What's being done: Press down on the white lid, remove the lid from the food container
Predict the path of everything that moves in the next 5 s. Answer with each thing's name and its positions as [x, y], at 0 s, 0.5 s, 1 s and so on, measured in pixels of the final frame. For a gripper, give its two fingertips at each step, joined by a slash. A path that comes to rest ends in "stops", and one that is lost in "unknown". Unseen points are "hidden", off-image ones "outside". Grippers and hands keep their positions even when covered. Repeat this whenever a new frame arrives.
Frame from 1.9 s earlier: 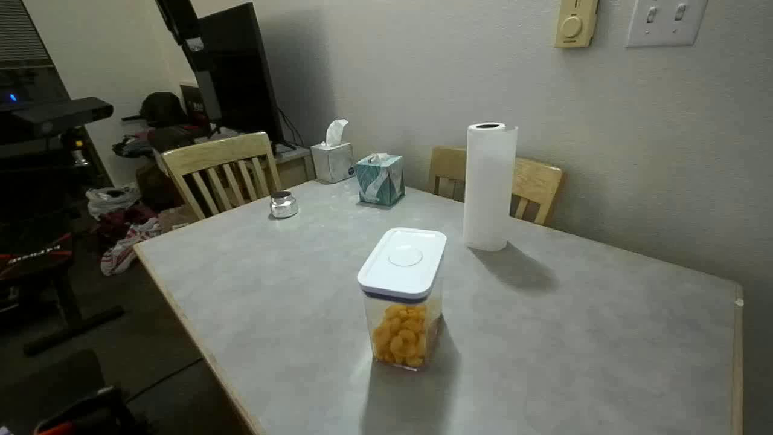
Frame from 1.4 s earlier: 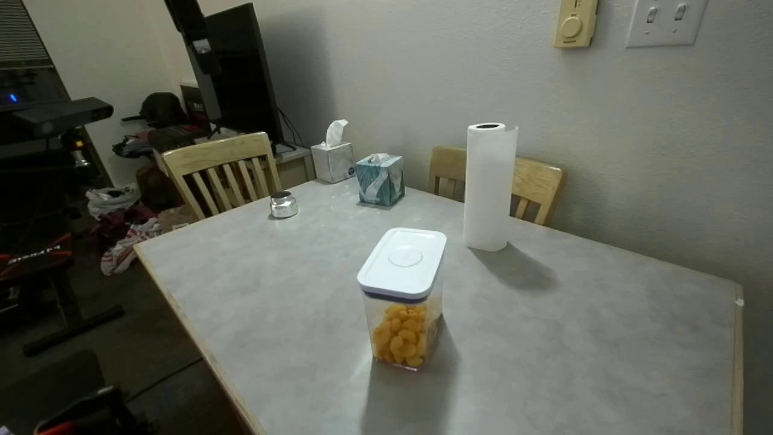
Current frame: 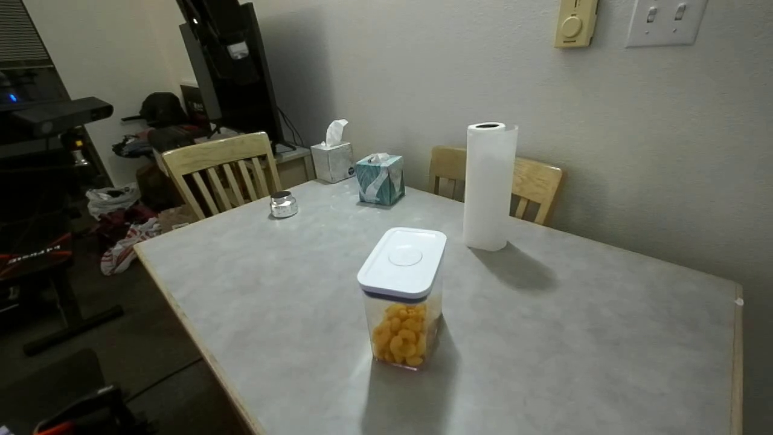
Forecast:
white container lid: [402, 263] [402, 263] [402, 263] [402, 263] [402, 263] [402, 263] [402, 263] [402, 263] [406, 262] [398, 261] [387, 260]
gripper: [252, 78]/[231, 75] [319, 77]/[266, 90] [353, 92]/[296, 104] [354, 196]/[299, 182] [385, 245]/[329, 228] [390, 250]/[336, 232] [402, 254]/[375, 246] [401, 242]/[401, 242] [407, 262]/[407, 261] [409, 260]/[408, 260] [390, 260]/[389, 260]

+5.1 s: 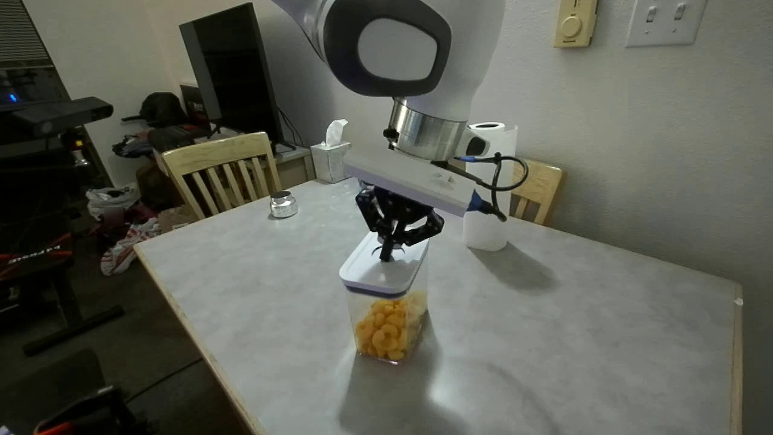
gripper: [386, 260]/[386, 260] [378, 263]/[378, 263] [382, 264]/[382, 263] [388, 247]/[387, 247] [399, 212]/[385, 207] [409, 225]/[364, 213] [428, 232]/[371, 227] [430, 232]/[373, 228] [435, 246]/[380, 242] [433, 249]/[379, 243] [426, 244]/[373, 239]

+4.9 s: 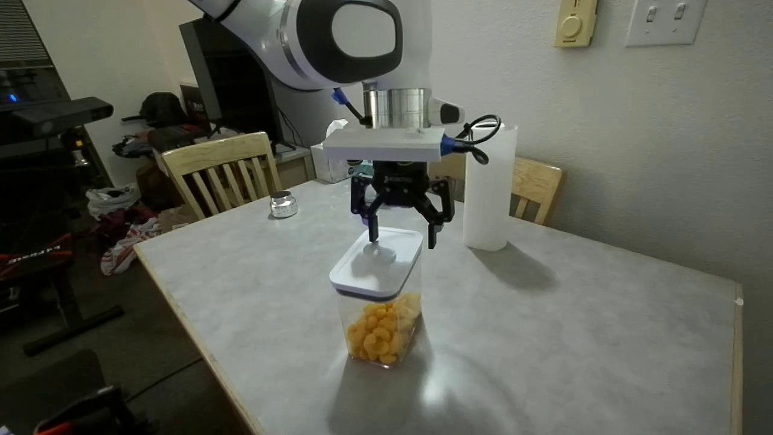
white container lid: [377, 263] [377, 263] [377, 263] [377, 263] [377, 263] [377, 263] [379, 263] [381, 251] [382, 238] [375, 217] [357, 209]
gripper: [430, 246]/[376, 241] [410, 246]/[360, 239] [416, 256]/[362, 250] [414, 260]/[359, 253] [406, 253]/[353, 247] [402, 256]/[357, 251] [399, 255]/[368, 252] [401, 255]/[371, 251] [407, 242]/[377, 239] [397, 208]/[367, 206] [368, 197]/[343, 193]

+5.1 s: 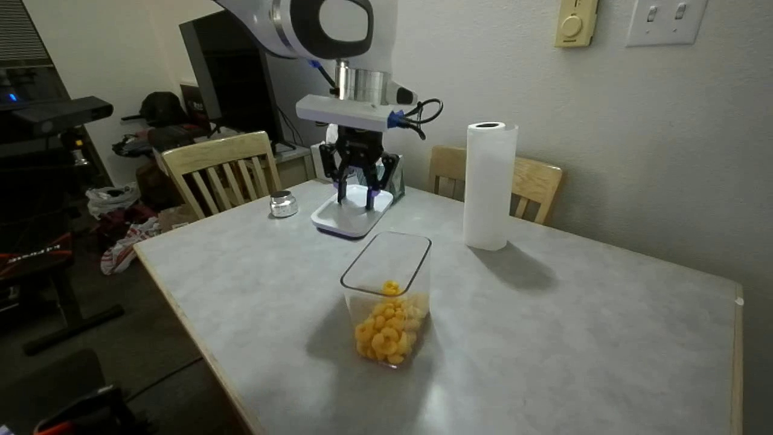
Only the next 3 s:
white container lid: [353, 211] [372, 243] [376, 250] [382, 261] stops
gripper: [369, 209]/[344, 203] [386, 242]/[364, 237] [391, 247]/[371, 242] [389, 249]/[367, 244] [396, 243]/[361, 235] [411, 220]/[372, 215] [417, 194]/[376, 191]

